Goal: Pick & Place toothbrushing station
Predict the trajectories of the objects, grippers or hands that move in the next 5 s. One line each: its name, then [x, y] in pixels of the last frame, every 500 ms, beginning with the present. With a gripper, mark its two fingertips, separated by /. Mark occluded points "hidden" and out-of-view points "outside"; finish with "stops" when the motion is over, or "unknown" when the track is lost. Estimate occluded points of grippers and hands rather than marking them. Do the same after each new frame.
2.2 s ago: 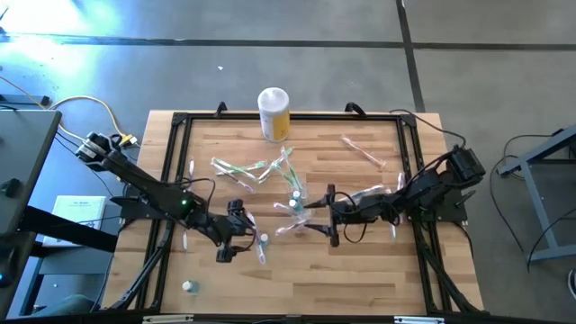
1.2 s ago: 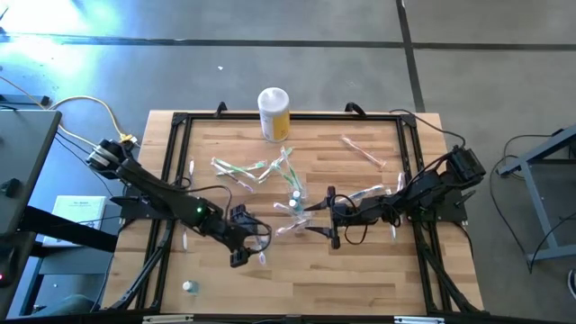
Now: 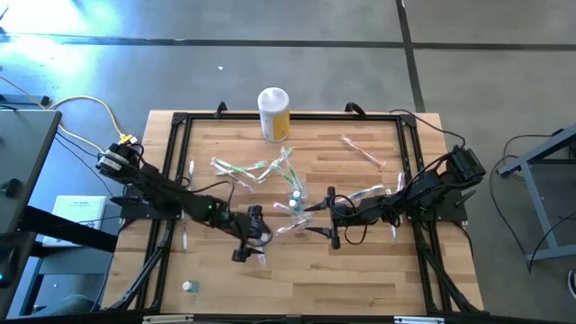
small teal bottle with white cap: [264, 240] [264, 240] [264, 240] [264, 240] [261, 240] [258, 239] hidden hidden [280, 229] [289, 232] [292, 232]
robot's left gripper: [270, 233]/[264, 253] [271, 232]/[263, 253] [273, 234]/[264, 254] [273, 236]/[264, 254] [271, 243]/[265, 254] [267, 248]/[264, 253] [266, 242]/[264, 246] [277, 235]/[275, 240] [294, 226]/[292, 232] [303, 233]/[302, 239] [306, 233]/[305, 239]
robot's right gripper: [305, 228]/[304, 212] [305, 228]/[304, 212] [305, 228]/[304, 212] [305, 227]/[304, 212] [305, 228]/[304, 212] [305, 228]/[304, 212] [306, 229]/[304, 213] [308, 234]/[306, 220] [298, 238]/[297, 221] [294, 240]/[295, 215] [294, 238]/[293, 221]

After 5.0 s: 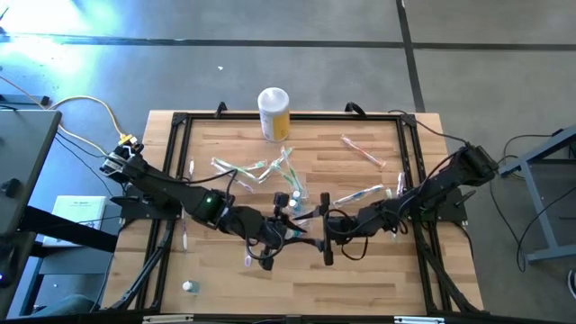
small teal bottle with white cap: [292, 232] [292, 232] [294, 233] [295, 231] [297, 229] [298, 228] [297, 210] hidden hidden hidden hidden
robot's left gripper: [306, 233]/[305, 239] [306, 233]/[305, 239] [303, 231]/[301, 240] [298, 223]/[294, 239] [297, 219]/[295, 234] [299, 222]/[298, 229] [296, 214]/[296, 220] [306, 188]/[306, 194] [310, 202]/[310, 207] [308, 198]/[307, 203] [302, 199]/[302, 204]
robot's right gripper: [294, 238]/[293, 221] [294, 236]/[293, 230] [295, 235]/[294, 229] [297, 235]/[296, 229] [296, 232]/[296, 227] [296, 232]/[296, 227] [309, 219]/[317, 200] [318, 219]/[327, 201] [329, 209]/[341, 194] stops

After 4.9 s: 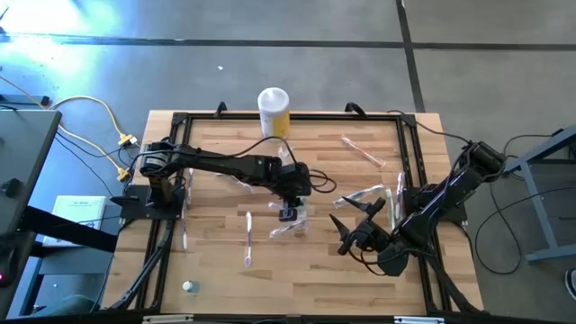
robot's left gripper: [302, 199]/[302, 204] [303, 201]/[302, 206] [301, 202]/[300, 208] [300, 202]/[300, 208] [300, 203]/[300, 208] [300, 203]/[300, 209] [300, 203]/[300, 209] [298, 201]/[298, 213] [301, 199]/[301, 211] [298, 195]/[297, 208] [258, 206]/[259, 220]

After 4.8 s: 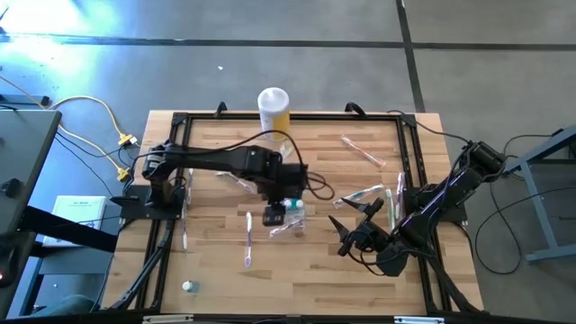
wrapped pink toothbrush: [248, 238] [248, 238] [248, 238] [248, 238] [249, 238] [250, 238] [252, 238] [252, 239] [250, 245] [270, 261] [304, 238]
robot's left gripper: [281, 199]/[281, 213] [239, 235]/[238, 249] [231, 235]/[224, 249] [243, 237]/[234, 247] [241, 242]/[232, 253] [249, 239]/[238, 246] [251, 239]/[239, 246] [242, 241]/[241, 242] [239, 247]/[239, 247] [273, 265]/[273, 265] [306, 239]/[306, 239]
robot's right gripper: [329, 215]/[341, 199] [329, 215]/[340, 199] [324, 216]/[333, 200] [321, 216]/[330, 199] [318, 214]/[327, 197] [312, 214]/[320, 197] [312, 217]/[319, 200] [312, 217]/[319, 200] [312, 218]/[319, 200] [313, 218]/[320, 200] [315, 248]/[314, 229]

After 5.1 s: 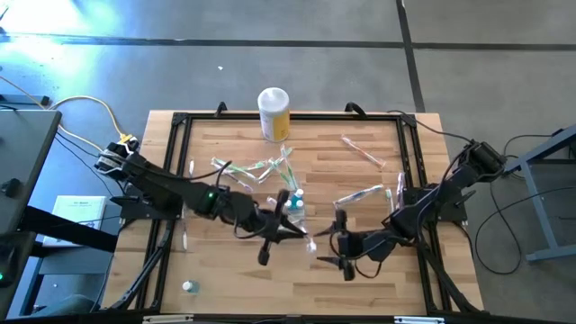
wrapped pink toothbrush: [305, 235] [303, 241] [304, 239] [305, 237] [305, 236] [306, 235] [303, 223] [297, 210] [293, 211] [290, 210] [287, 209]
robot's left gripper: [307, 238]/[307, 238] [304, 244]/[304, 244] [306, 239]/[306, 239] [306, 236]/[306, 236] [306, 235]/[306, 236] [305, 233]/[304, 238] [278, 190]/[278, 195] [262, 193]/[262, 197] [259, 198]/[259, 202] [251, 219]/[251, 223] [247, 229]/[246, 233]
robot's right gripper: [316, 256]/[314, 236] [317, 256]/[318, 236] [309, 254]/[307, 233] [306, 245]/[305, 236] [305, 241]/[305, 240] [304, 241]/[304, 241] [298, 229]/[298, 228] [299, 203]/[299, 202] [292, 206]/[292, 206] [292, 209]/[292, 206] [294, 210]/[297, 199]

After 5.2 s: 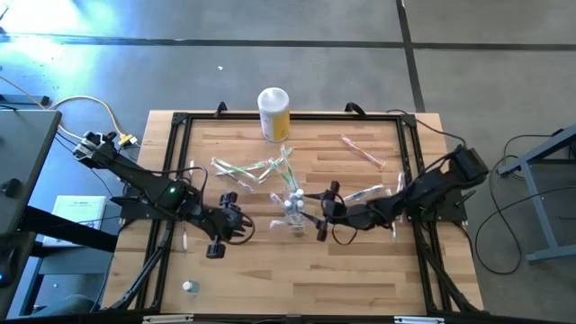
wrapped orange toothbrush: [364, 152] [364, 152] [364, 152] [364, 152] [364, 152] [352, 157] [332, 165] [313, 173] [290, 167] stops
robot's left gripper: [245, 232]/[244, 236] [246, 232]/[245, 236] [249, 237]/[248, 241] [252, 239]/[251, 243] [254, 240]/[253, 244] [255, 241]/[254, 244] [254, 246]/[252, 249] [252, 249]/[251, 253] [254, 250]/[252, 254] [250, 252]/[248, 255] [250, 253]/[247, 256]
robot's right gripper: [300, 211]/[304, 196] [323, 194]/[330, 181] [344, 154]/[354, 147] [348, 148]/[358, 142] [349, 151]/[359, 145] [351, 151]/[353, 149] [335, 146]/[335, 146] [309, 172]/[309, 171] [290, 167]/[290, 166] [283, 171]/[283, 171] [281, 170]/[281, 169]

